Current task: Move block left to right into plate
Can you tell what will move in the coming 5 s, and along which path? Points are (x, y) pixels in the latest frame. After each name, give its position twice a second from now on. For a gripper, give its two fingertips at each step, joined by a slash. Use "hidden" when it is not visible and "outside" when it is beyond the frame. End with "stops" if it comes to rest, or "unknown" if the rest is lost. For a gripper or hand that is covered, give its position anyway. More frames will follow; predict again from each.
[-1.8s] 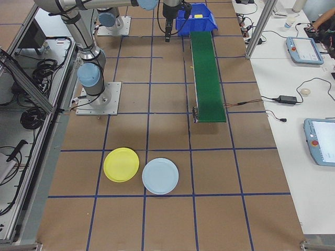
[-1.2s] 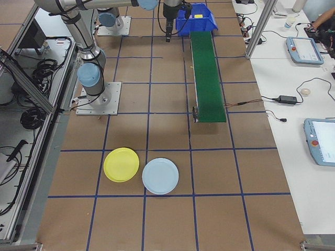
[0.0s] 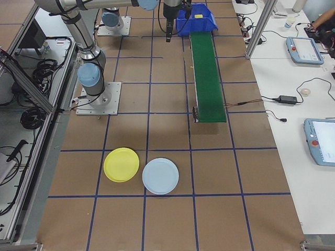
purple block: hidden hidden hidden hidden hidden (194, 1) (198, 13) (201, 26) (202, 31) (202, 36) (203, 39)
robot's left gripper: (188, 5)/(188, 12) (190, 12)/(190, 19) (189, 16)/(189, 21) (188, 22)/(188, 24) (191, 12)/(191, 14) outside/(195, 1) (198, 15)/(197, 17) (200, 26)/(200, 30) (201, 29)/(201, 36) (202, 18)/(202, 25) (203, 7)/(205, 14)

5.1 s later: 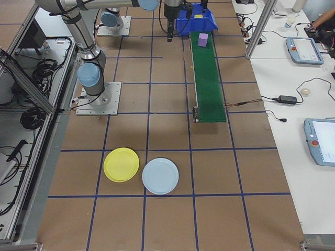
purple block: (203, 40) (203, 42) (204, 45) (204, 48) (204, 52) (205, 56) (205, 60) (206, 63) (206, 66) (206, 68) (206, 69)
yellow block: (198, 19) hidden hidden hidden hidden (197, 12) (198, 24) (199, 30) (199, 33) hidden hidden
robot's left gripper: (203, 7)/(205, 14) (200, 12)/(201, 19) (199, 18)/(200, 22) (200, 20)/(200, 22) (200, 7)/(200, 10) (198, 11)/(198, 13) (198, 23)/(198, 27) (200, 28)/(200, 35) (200, 25)/(200, 32) (193, 5)/(194, 12) outside
robot's right gripper: (170, 31)/(169, 42) (183, 33)/(182, 46) (196, 40)/(194, 53) (198, 45)/(196, 58) (205, 47)/(201, 60) (208, 49)/(204, 62) (210, 55)/(207, 68) (213, 56)/(211, 69) (212, 57)/(210, 70) stops

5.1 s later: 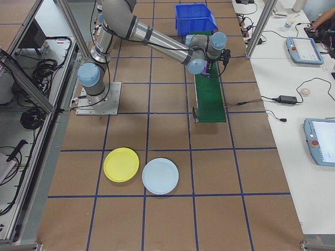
purple block: (206, 70) (206, 70) (210, 83) (201, 106) (179, 137) (158, 169) (153, 178) stops
yellow block: hidden hidden hidden hidden hidden (203, 58) hidden hidden hidden (204, 72) (204, 76)
robot's right gripper: (210, 58)/(208, 70) (208, 65)/(207, 71) (210, 70)/(211, 75) (209, 100)/(213, 105) (183, 147)/(187, 153) (153, 164)/(159, 179) (151, 165)/(156, 182) (180, 133)/(186, 148) (206, 87)/(209, 101) (212, 71)/(210, 85) (213, 68)/(210, 82)

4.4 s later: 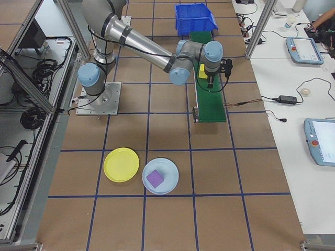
yellow block: (204, 72) (204, 75) (205, 79) (205, 81) (204, 83) (204, 87) (190, 105) (157, 140) (141, 151) (130, 157) (122, 161)
robot's right gripper: (211, 72)/(211, 86) (213, 68)/(210, 82) (214, 69)/(210, 82) (214, 72)/(211, 85) (211, 80)/(210, 87) (210, 82)/(210, 89) (202, 94)/(205, 100) (162, 138)/(164, 146) (136, 150)/(136, 165) (127, 148)/(126, 166) (134, 144)/(134, 161)

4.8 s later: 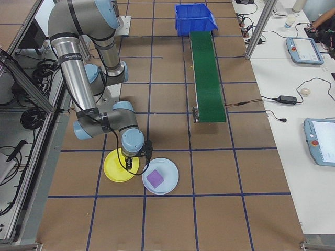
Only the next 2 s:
robot's right gripper: (129, 148)/(128, 165) (160, 116)/(162, 131) (181, 70)/(182, 83) (183, 35)/(183, 46) (180, 32)/(179, 43)

